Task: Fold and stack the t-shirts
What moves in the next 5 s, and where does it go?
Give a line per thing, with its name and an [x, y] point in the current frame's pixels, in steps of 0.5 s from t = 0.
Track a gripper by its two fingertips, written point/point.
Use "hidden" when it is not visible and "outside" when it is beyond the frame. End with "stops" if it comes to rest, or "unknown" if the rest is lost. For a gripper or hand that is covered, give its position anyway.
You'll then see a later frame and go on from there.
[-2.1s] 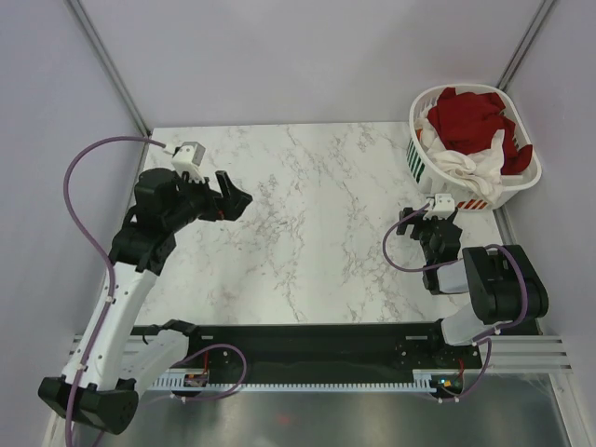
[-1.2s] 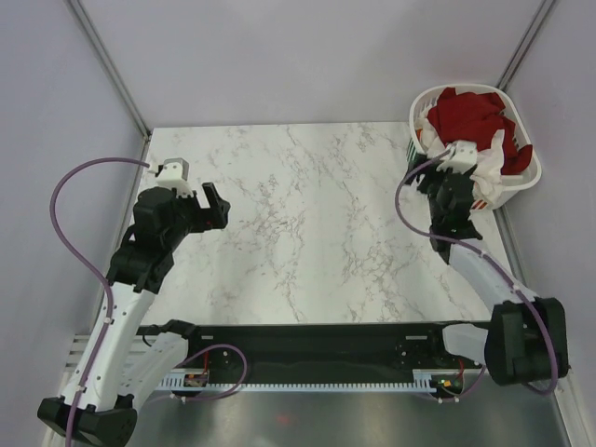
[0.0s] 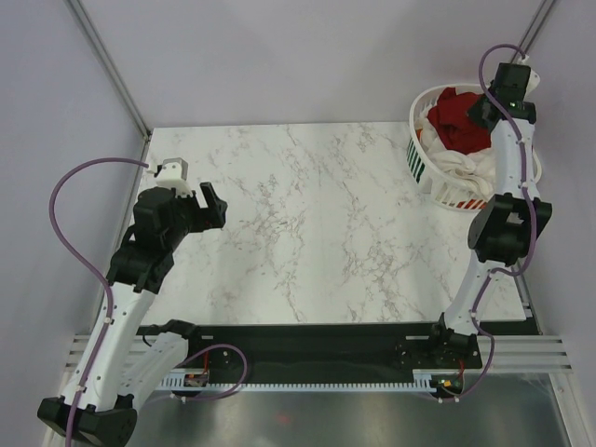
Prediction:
dark red t-shirt: [471, 120] [341, 140] [228, 254] [228, 254] [224, 254] [224, 251] [246, 215] [287, 191] [317, 224] [334, 247] [334, 247]
robot's left gripper: [194, 205]/[224, 202] [191, 205]/[221, 201] [188, 206]/[218, 202] [178, 214]/[208, 207] [163, 240]/[192, 226] [182, 244]/[191, 240] [200, 202]/[200, 202] [186, 168]/[186, 168] [193, 197]/[199, 195] [241, 223]/[258, 218] [267, 240]/[285, 238]
robot's right gripper: [472, 116]/[472, 116] [374, 55]/[402, 51] [360, 163]/[389, 169] [276, 254]/[300, 248] [264, 266]/[283, 261] [268, 262]/[268, 262] [301, 219]/[301, 219] [344, 170]/[344, 170] [351, 201]/[384, 201] [347, 216]/[378, 216] [347, 220]/[377, 219]

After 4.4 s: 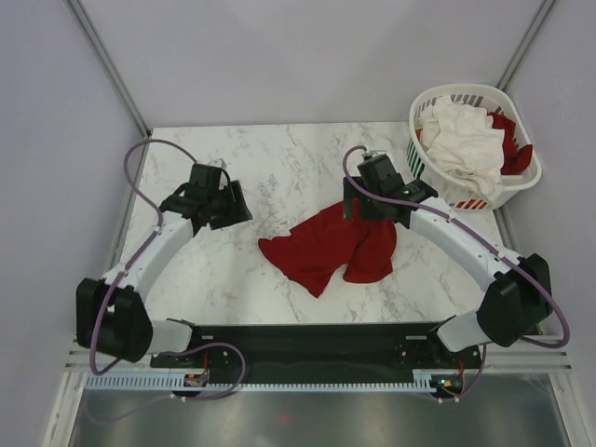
dark red t-shirt: [334, 247] [334, 247] [334, 247] [334, 247] [334, 247] [334, 247] [298, 244] [264, 245] [263, 245] [264, 239] [279, 215]
robot's left gripper: [233, 221]/[251, 216] [265, 240]/[282, 237] [280, 220]/[280, 220] [275, 226]/[296, 226] [278, 246]/[290, 247] [283, 241]/[283, 241] [233, 155]/[233, 155] [235, 221]/[235, 221] [229, 226]/[229, 226] [222, 222]/[222, 222] [204, 154]/[205, 154]
robot's right gripper: [347, 213]/[378, 213] [346, 220]/[377, 219] [347, 219]/[378, 218] [346, 221]/[376, 220] [347, 223]/[378, 222] [348, 224]/[378, 222] [348, 203]/[379, 202] [325, 233]/[352, 231] [308, 214]/[331, 214] [314, 211]/[314, 211] [362, 172]/[362, 172]

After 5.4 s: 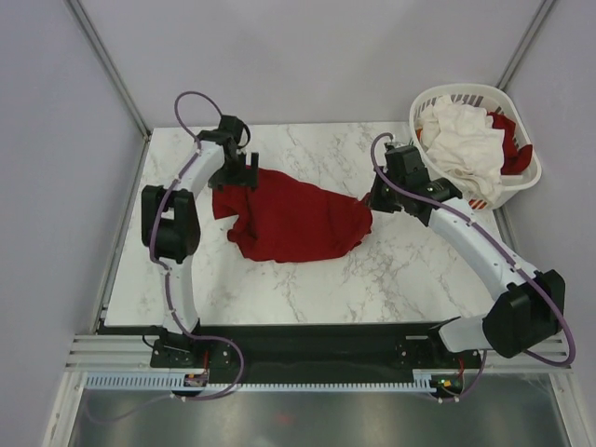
dark red t-shirt: [292, 217] [292, 217] [292, 217] [298, 216] [296, 220] [294, 219] [294, 219] [306, 214] [303, 230] [307, 234] [310, 236]
robot's left gripper: [225, 189]/[253, 189] [226, 229]/[256, 226] [247, 248]/[267, 243] [259, 213]/[262, 213] [243, 215]/[269, 215] [251, 259]/[283, 262] [257, 258]/[279, 259] [251, 230]/[251, 230] [201, 231]/[201, 231] [238, 201]/[239, 201] [212, 169]/[235, 157]
robot's right gripper: [366, 203]/[366, 203] [370, 191]/[370, 191] [371, 199]/[371, 199] [374, 198]/[374, 198] [371, 195]/[371, 195] [378, 188]/[378, 188] [378, 188]/[378, 188] [382, 184]/[382, 184] [428, 198]/[428, 198] [427, 141]/[427, 141] [377, 151]/[404, 162]

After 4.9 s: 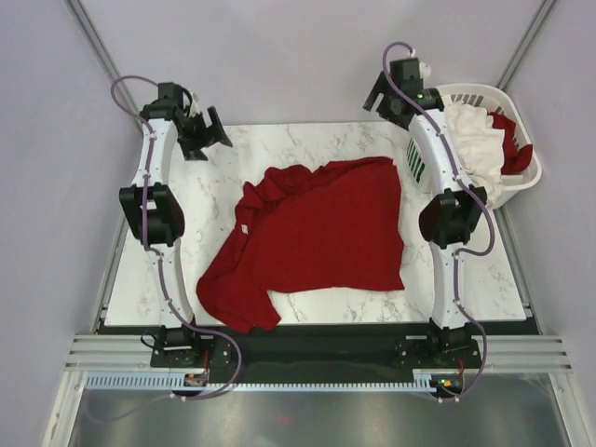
dark red t-shirt: [310, 237] [310, 230] [310, 230] [310, 230] [310, 230] [310, 230] [308, 228] stops
robot's left gripper: [211, 157]/[233, 144] [241, 155]/[266, 150] [254, 192]/[280, 188] [260, 192]/[281, 186] [270, 181]/[274, 180] [260, 166]/[260, 166] [168, 175]/[183, 154] [238, 168]/[251, 161] [243, 187]/[260, 181] [247, 184]/[250, 183] [244, 174]/[245, 174]
robot's right gripper: [371, 108]/[397, 121] [382, 135]/[411, 148] [368, 220]/[396, 227] [367, 219]/[396, 225] [366, 222]/[394, 228] [366, 224]/[394, 230] [364, 225]/[392, 230] stops

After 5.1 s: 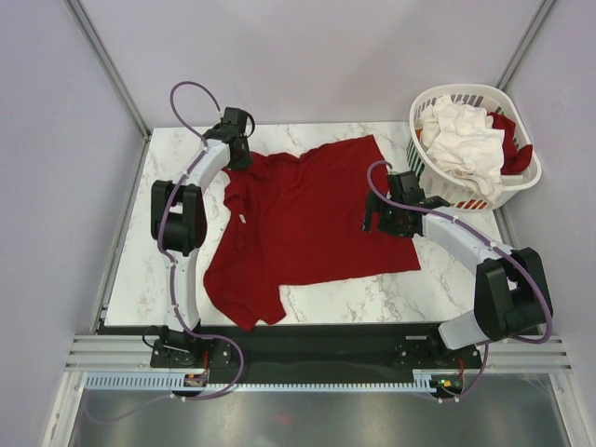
dark red t-shirt: [306, 224] [305, 222] [304, 222] [304, 222] [304, 222] [304, 222] [304, 222] [301, 217] stops
robot's left gripper: [244, 168]/[244, 168] [239, 164]/[245, 163] [232, 164]/[247, 162] [225, 190]/[237, 189] [227, 177]/[242, 175] [228, 178]/[235, 178] [227, 171]/[227, 171] [212, 103]/[213, 103] [188, 121]/[214, 116] [198, 163]/[221, 154] [214, 200]/[234, 190]
robot's right gripper: [362, 229]/[390, 233] [361, 229]/[389, 233] [361, 230]/[389, 234] [359, 233]/[387, 237] [359, 235]/[386, 238] [358, 237]/[386, 240] [358, 238]/[386, 242] [359, 243]/[386, 246] [355, 243]/[383, 245] [349, 237]/[377, 239] [350, 235]/[379, 236]

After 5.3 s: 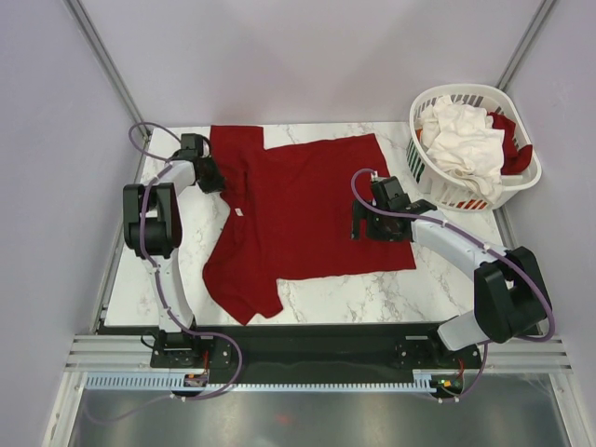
dark red t-shirt: [298, 215] [276, 209] [264, 206] [264, 206] [264, 206] [264, 206] [266, 205] [266, 205] [266, 206] [274, 213] [279, 218]
robot's left gripper: [224, 188]/[224, 188] [173, 153]/[185, 145] [174, 217]/[197, 198] [227, 282]/[251, 265] [226, 289]/[250, 273] [211, 282]/[231, 269] [227, 280]/[227, 280] [230, 280]/[230, 280] [233, 282]/[233, 282] [232, 282]/[232, 282] [224, 277]/[224, 277]
robot's right gripper: [352, 237]/[380, 238] [352, 241]/[381, 242] [351, 243]/[379, 245] [349, 249]/[378, 252] [348, 253]/[376, 255] [347, 255]/[375, 256] [349, 252]/[377, 254] [360, 258]/[386, 263] [365, 262]/[365, 262] [384, 269]/[384, 269] [387, 260]/[387, 260]

